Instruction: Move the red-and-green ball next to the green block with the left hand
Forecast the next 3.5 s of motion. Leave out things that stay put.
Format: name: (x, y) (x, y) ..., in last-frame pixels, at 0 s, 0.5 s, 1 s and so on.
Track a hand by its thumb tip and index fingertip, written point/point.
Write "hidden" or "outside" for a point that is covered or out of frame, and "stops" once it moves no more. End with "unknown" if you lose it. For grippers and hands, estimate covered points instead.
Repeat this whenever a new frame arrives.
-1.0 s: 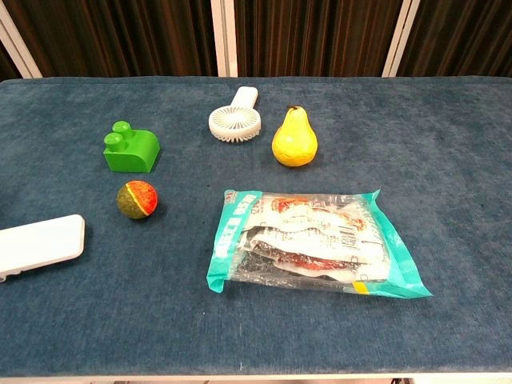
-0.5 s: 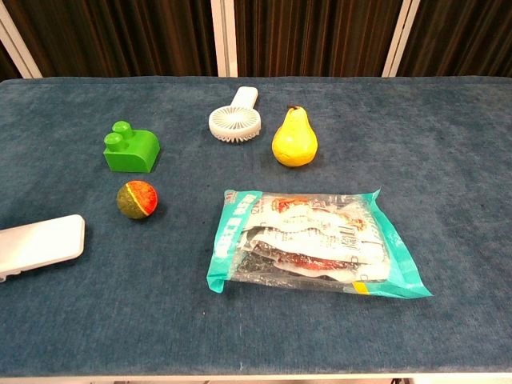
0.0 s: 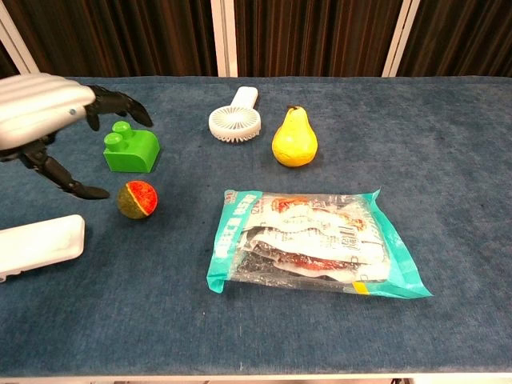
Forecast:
red-and-green ball: (137, 199) (137, 199) (137, 191) (185, 150) (205, 137) (192, 150) stops
left robot hand: (107, 194)/(150, 125) (142, 223)/(183, 178) (144, 213)/(164, 185) (195, 171)/(207, 149) (214, 155)/(223, 138) (206, 174)/(227, 142) (196, 144)/(228, 92) (15, 89)/(17, 34)

